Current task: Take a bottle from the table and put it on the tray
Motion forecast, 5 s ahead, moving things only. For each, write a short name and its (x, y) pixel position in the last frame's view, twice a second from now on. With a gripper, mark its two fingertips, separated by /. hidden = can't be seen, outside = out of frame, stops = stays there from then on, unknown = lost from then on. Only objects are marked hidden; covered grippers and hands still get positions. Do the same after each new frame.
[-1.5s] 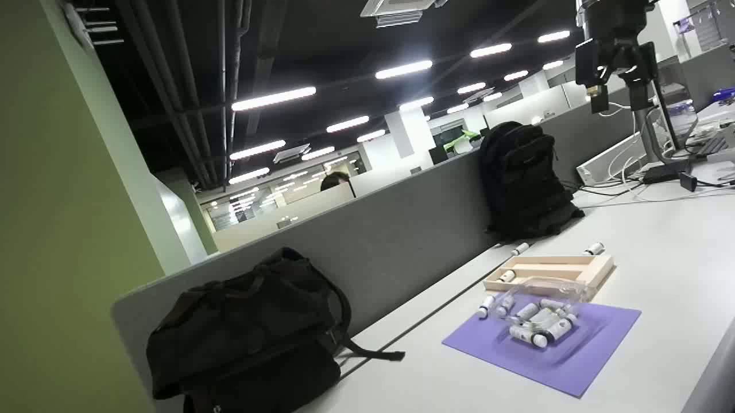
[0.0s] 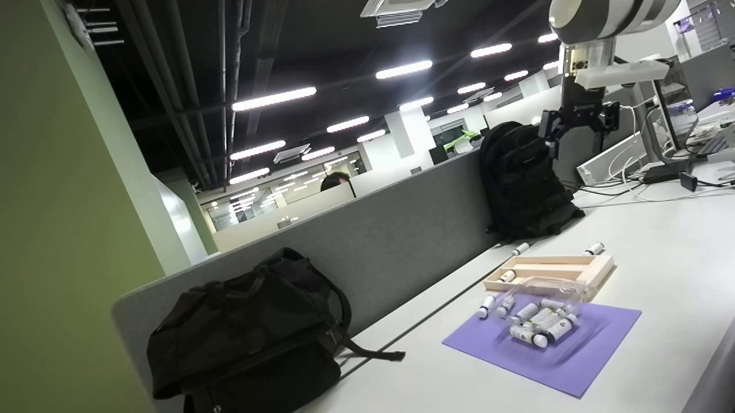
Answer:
small white-capped bottle: (594, 249) (594, 249) (594, 249) (594, 249) (594, 249) (594, 249) (594, 249) (594, 249) (594, 249) (578, 240) (561, 230)
gripper: (594, 151)/(555, 157) (599, 168)/(560, 174) (606, 166)/(565, 170) (605, 169)/(567, 167) (605, 169)/(566, 168) (602, 171)/(563, 169) (582, 203)/(547, 202) (606, 233)/(572, 235) (607, 248)/(578, 249) (598, 250)/(584, 251) (574, 232)/(562, 233)

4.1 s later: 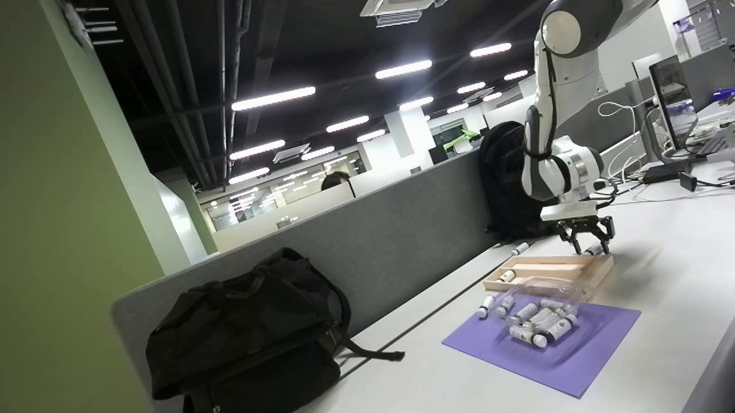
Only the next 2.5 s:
small white-capped bottle: (594, 249) (576, 239) (558, 229) (550, 239) (554, 251) (558, 256)
gripper: (606, 249)/(579, 250) (597, 250)/(584, 251) (569, 229)/(556, 230) (556, 245)/(543, 246) (564, 258)/(552, 259) (569, 257)/(556, 258)

